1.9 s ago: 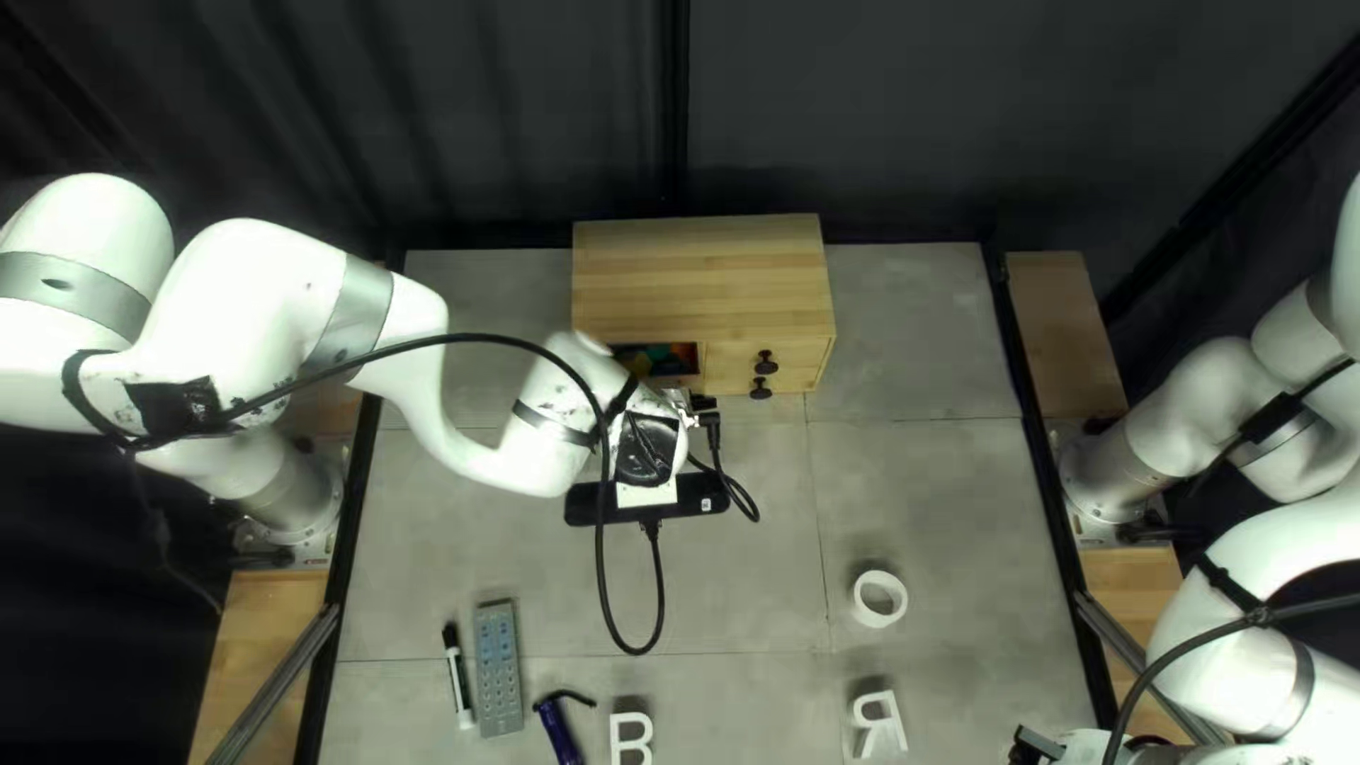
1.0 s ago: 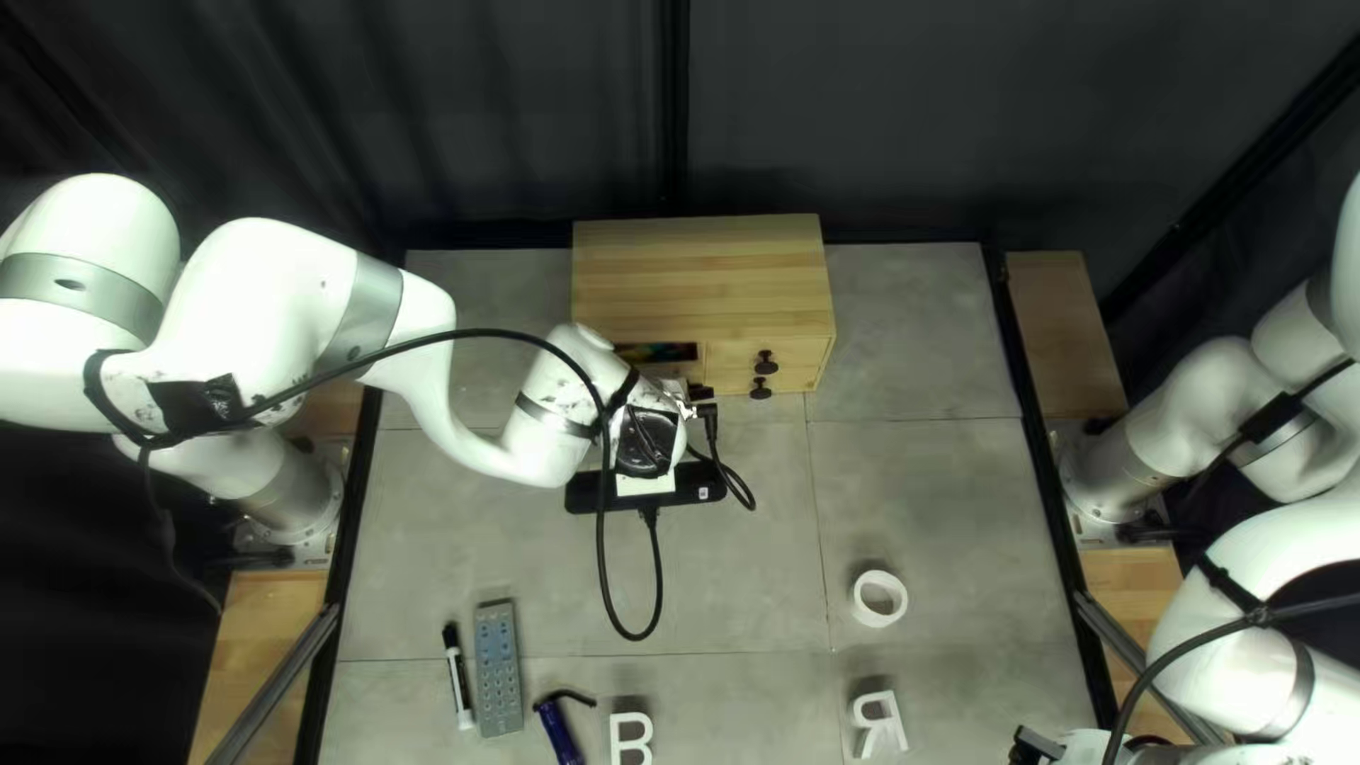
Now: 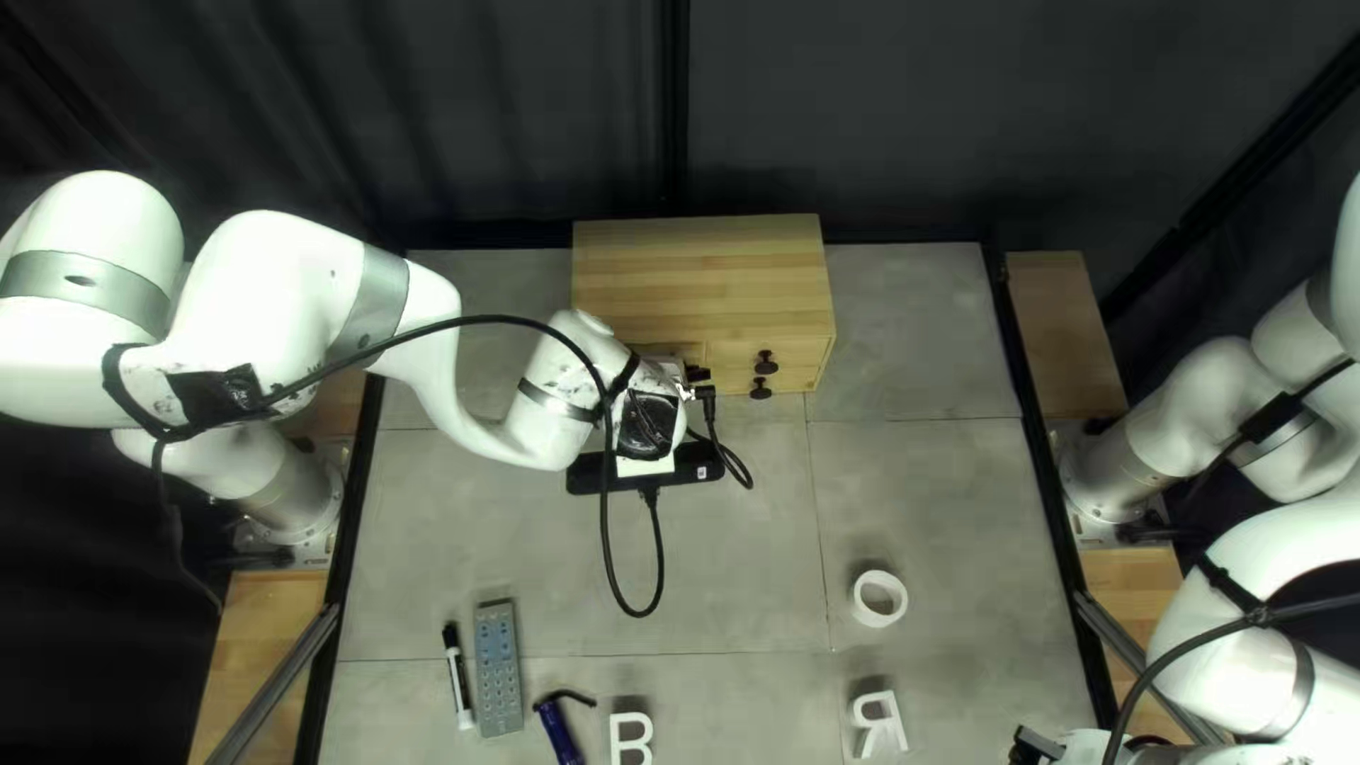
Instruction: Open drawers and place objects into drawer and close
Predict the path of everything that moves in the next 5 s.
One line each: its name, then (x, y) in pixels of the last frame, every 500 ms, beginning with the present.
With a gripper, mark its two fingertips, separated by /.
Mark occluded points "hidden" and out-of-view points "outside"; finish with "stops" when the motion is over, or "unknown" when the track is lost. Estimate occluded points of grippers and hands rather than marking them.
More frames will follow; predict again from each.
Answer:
left gripper: (640, 385)/(652, 385) (642, 383)/(654, 383) (642, 391)/(655, 391) (615, 426)/(628, 426) (529, 510)/(542, 512) (462, 579)/(475, 583) (417, 629)/(430, 633) (396, 638)/(409, 642) stops

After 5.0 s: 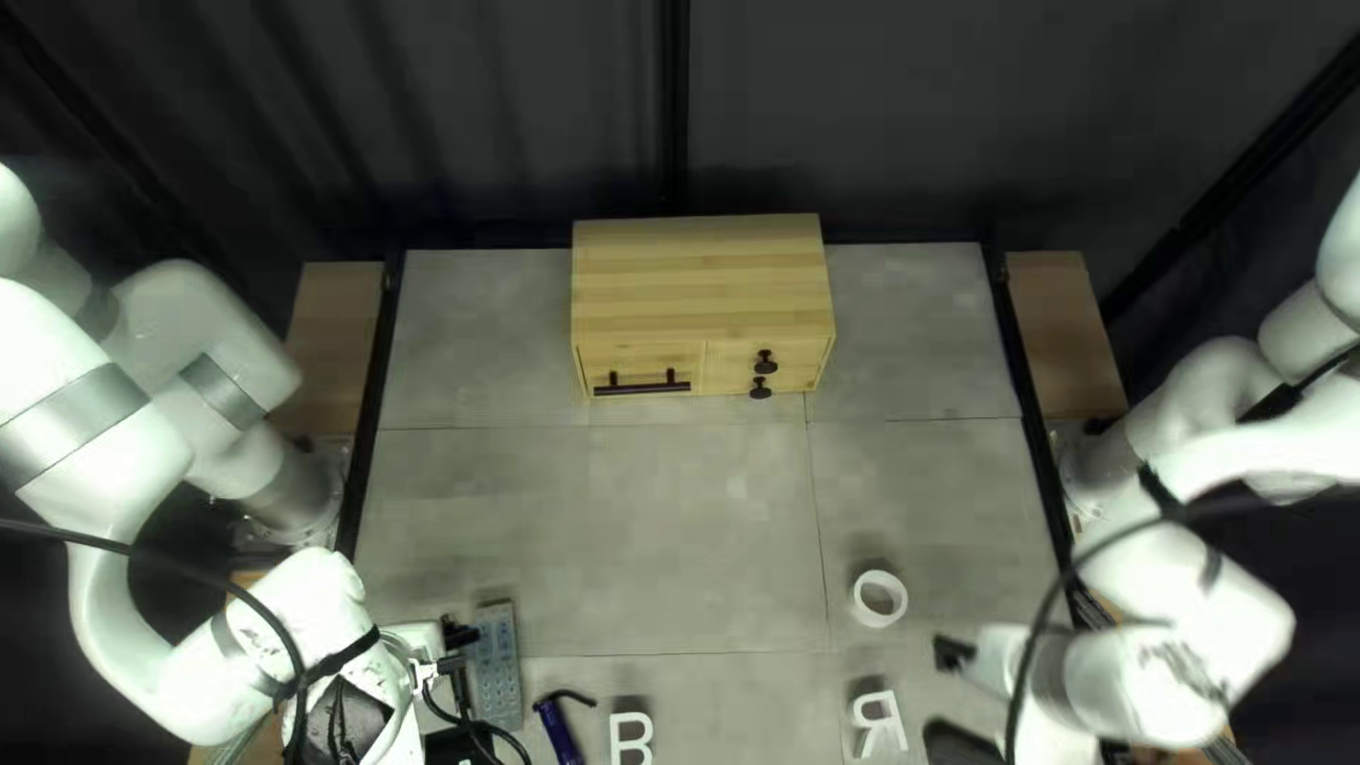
right gripper: (937, 642)/(1007, 680) (887, 546)/(959, 579) (856, 489)/(931, 519) (854, 498)/(930, 514) (839, 459)/(912, 467) (791, 431)/(862, 439) (759, 419)/(831, 421) (743, 403)/(814, 403) (737, 384)/(808, 384) (734, 375)/(804, 375) (733, 374)/(803, 372)

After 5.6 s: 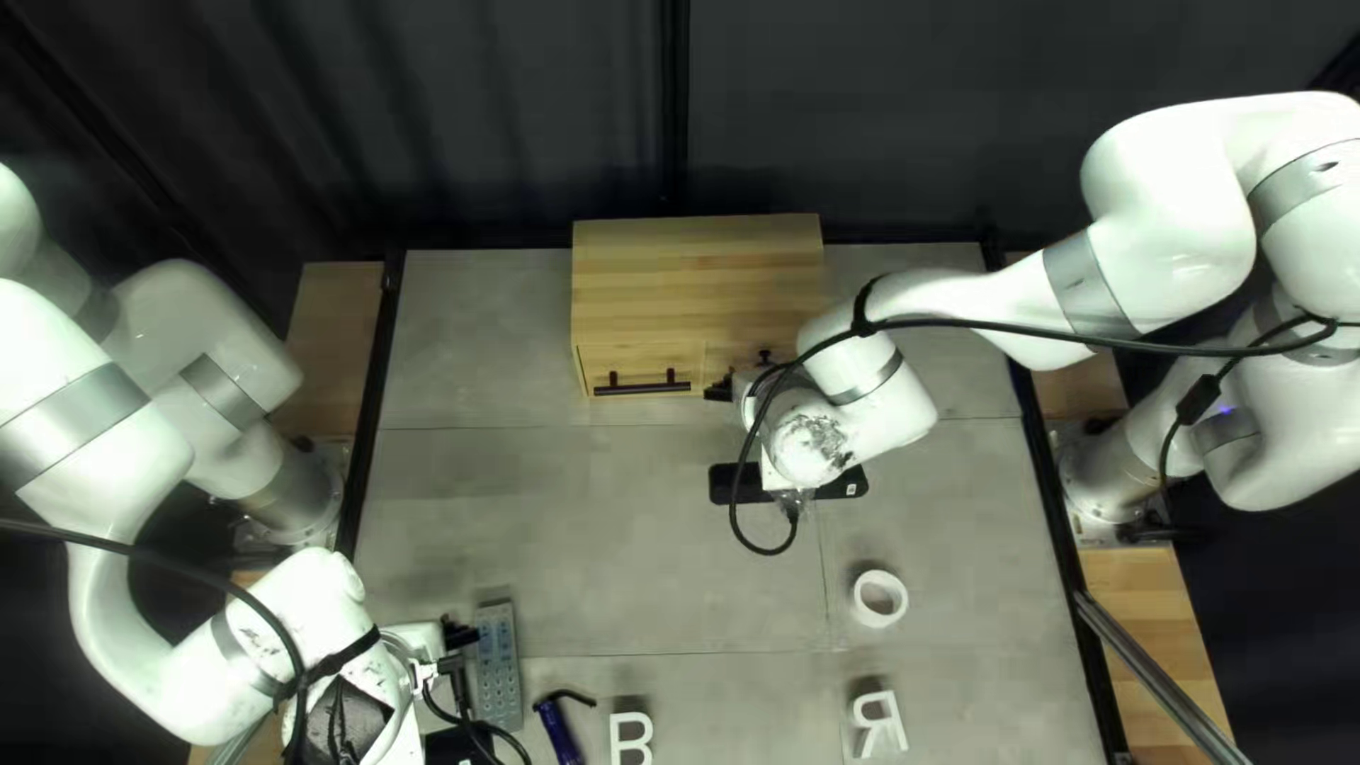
wooden drawer with black knob: (765, 353) (765, 353) (765, 353) (765, 357) (765, 359) (765, 361) (766, 365) (767, 369) (767, 373) stops
right gripper: (731, 372)/(801, 370) (744, 367)/(786, 365) (757, 361)/(771, 361) (759, 367)/(773, 367) (759, 370)/(773, 370) (759, 374)/(773, 374) (760, 382)/(775, 382) (761, 390)/(776, 389) (761, 397)/(776, 396) (761, 405)/(776, 402) (761, 412)/(776, 410)

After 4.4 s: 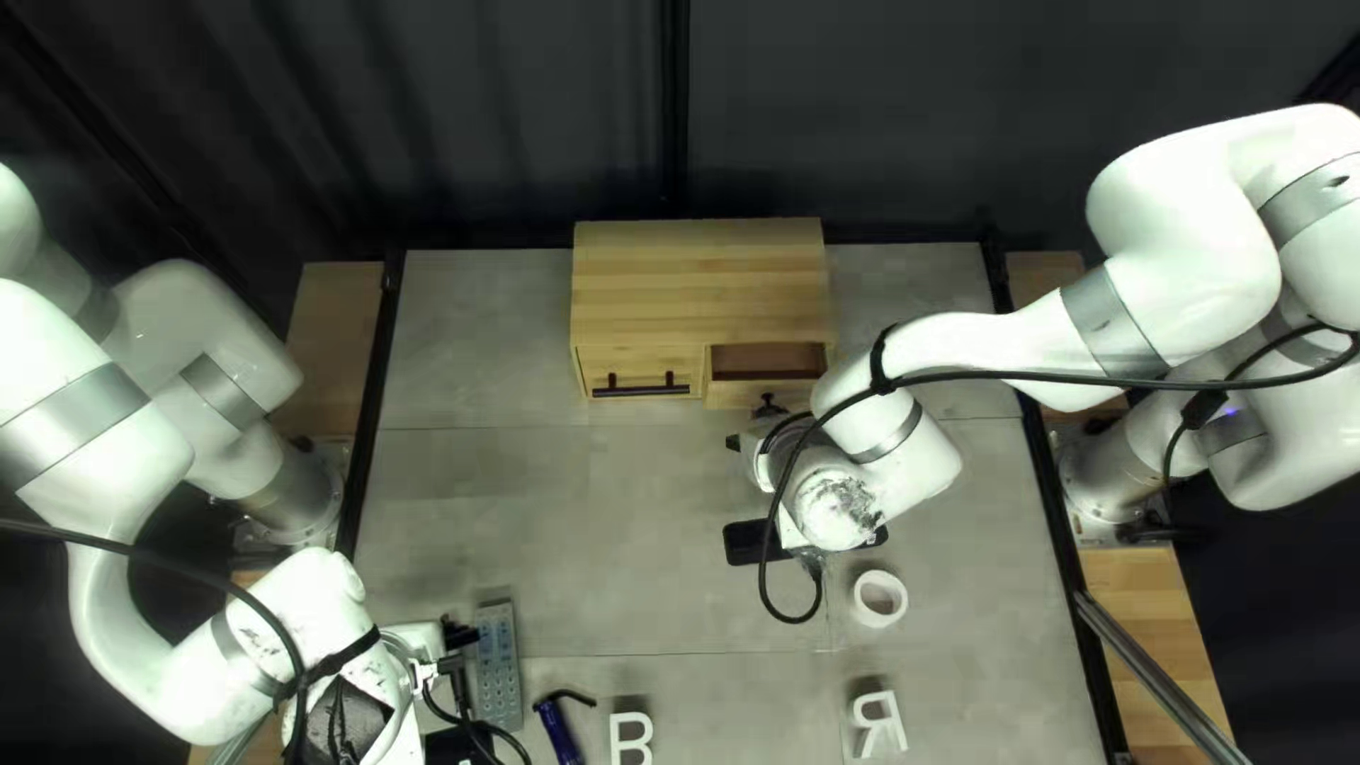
right gripper: (761, 404)/(776, 402) (761, 411)/(776, 409) (763, 419)/(778, 416) (763, 425)/(778, 423) (763, 429)/(778, 427) (763, 437)/(778, 435) (763, 443)/(778, 441) (763, 447)/(778, 445) (763, 453)/(778, 451) (762, 458)/(777, 456) (754, 466)/(782, 461)

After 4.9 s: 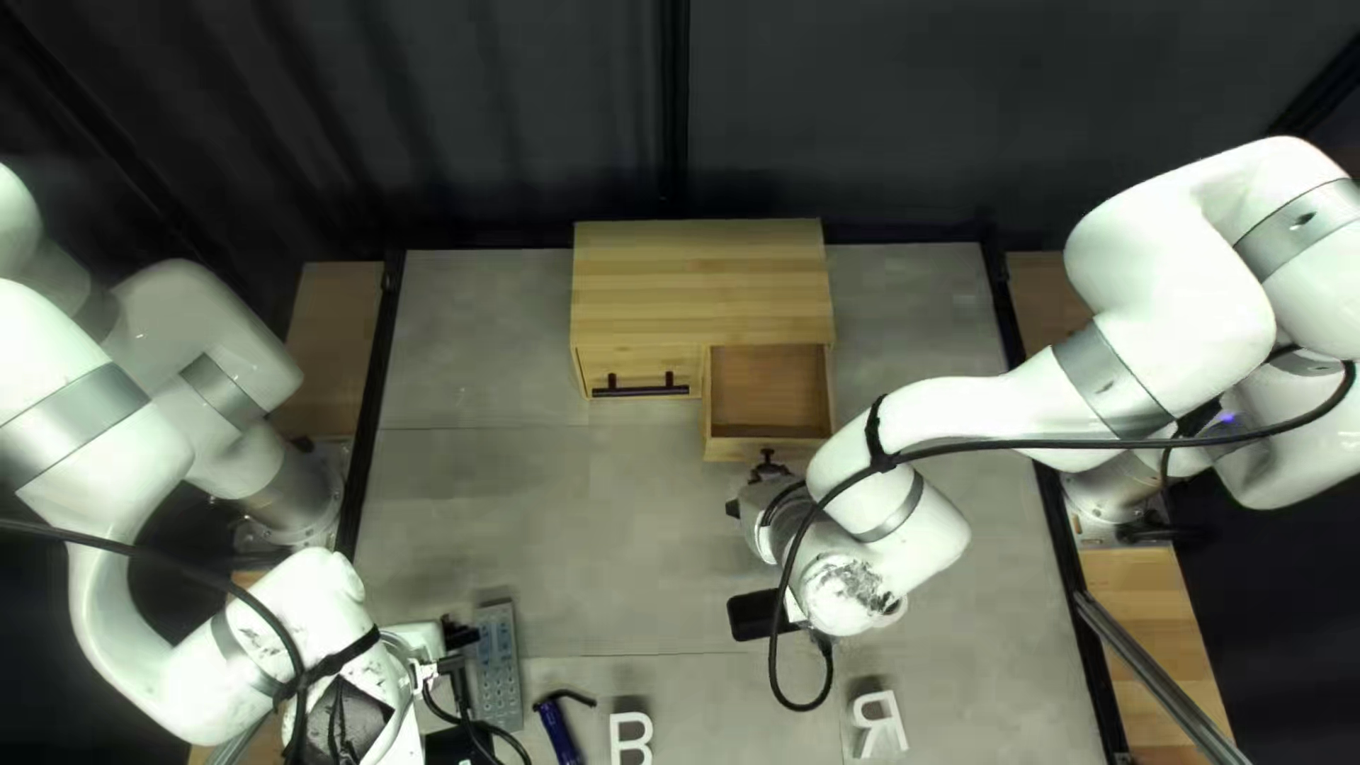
right gripper: (761, 461)/(776, 459) (734, 480)/(804, 469) (741, 465)/(819, 464) (740, 418)/(818, 427) (730, 399)/(808, 399) (727, 403)/(803, 401) (725, 406)/(800, 404) (724, 408)/(797, 406) (722, 410)/(795, 408) stops

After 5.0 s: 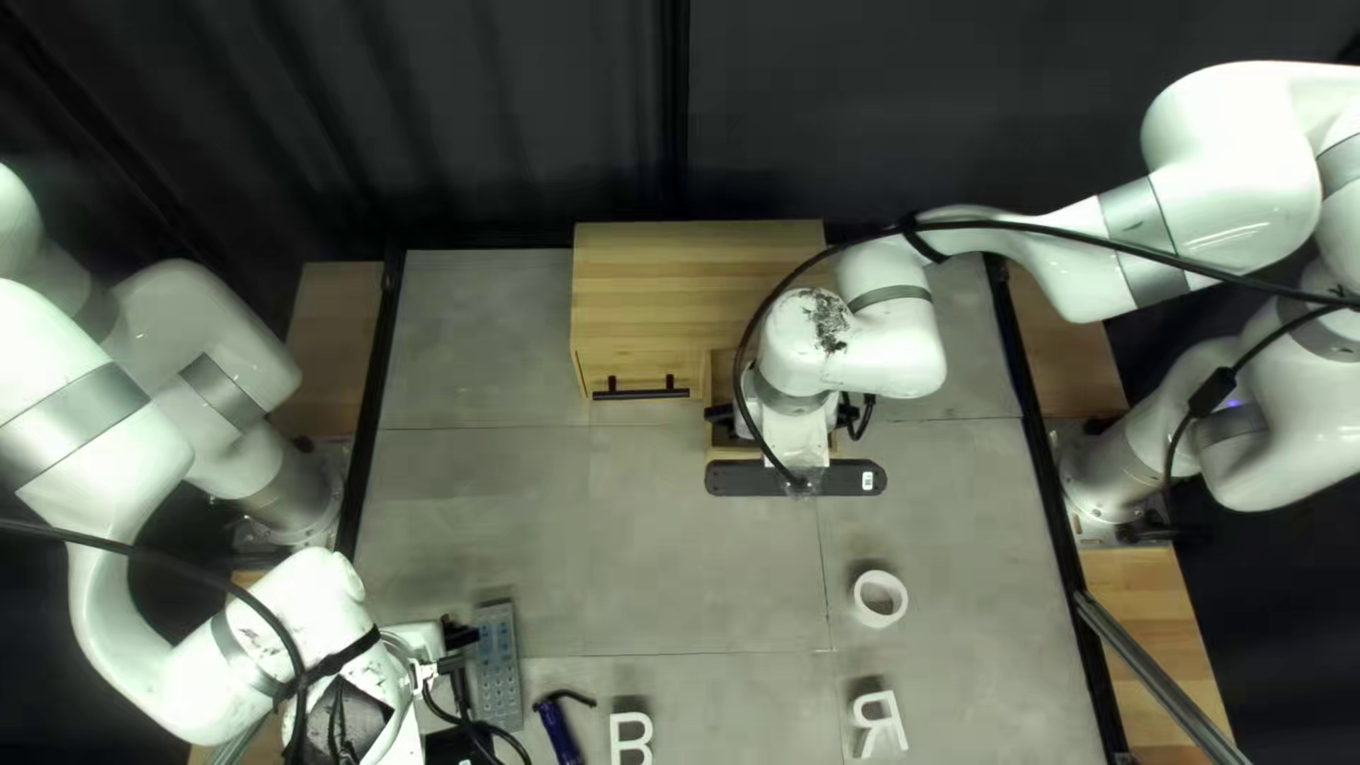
right gripper: (725, 421)/(797, 419) (727, 411)/(801, 410) (737, 382)/(808, 410) (751, 399)/(809, 451) (760, 401)/(809, 468) (783, 376)/(801, 457) (791, 375)/(781, 453) (781, 371)/(774, 444) (771, 367)/(768, 435) (763, 366)/(765, 432) (757, 370)/(767, 436)

